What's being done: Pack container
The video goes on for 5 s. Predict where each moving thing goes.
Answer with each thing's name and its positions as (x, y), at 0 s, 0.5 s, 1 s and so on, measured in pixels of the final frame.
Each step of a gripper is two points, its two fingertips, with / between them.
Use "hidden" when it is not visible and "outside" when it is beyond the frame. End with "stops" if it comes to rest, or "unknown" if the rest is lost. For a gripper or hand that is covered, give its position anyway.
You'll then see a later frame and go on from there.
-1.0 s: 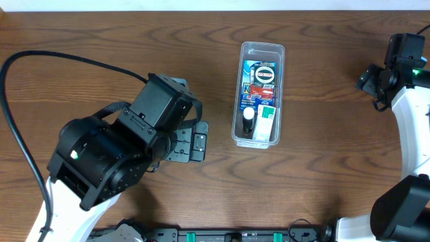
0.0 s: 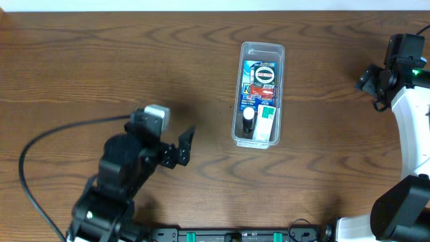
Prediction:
robot's left gripper: (156, 117)/(192, 128) (127, 129)/(163, 135) (115, 128)/(153, 133) (121, 128)/(157, 132) (124, 135)/(159, 137) stops
robot's right gripper: (370, 83)/(403, 103) (369, 83)/(403, 103) (370, 83)/(403, 103) (370, 83)/(403, 103) (369, 83)/(403, 103) (370, 83)/(403, 103) (369, 83)/(403, 103) (374, 64)/(414, 86) (404, 86)/outside (348, 103)/(385, 110) (326, 124)/(359, 125)

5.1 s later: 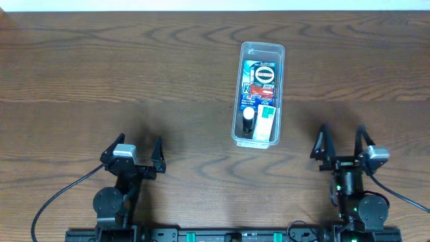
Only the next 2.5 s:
robot's right gripper: (320, 126)/(354, 126) (315, 133)/(350, 135) stops

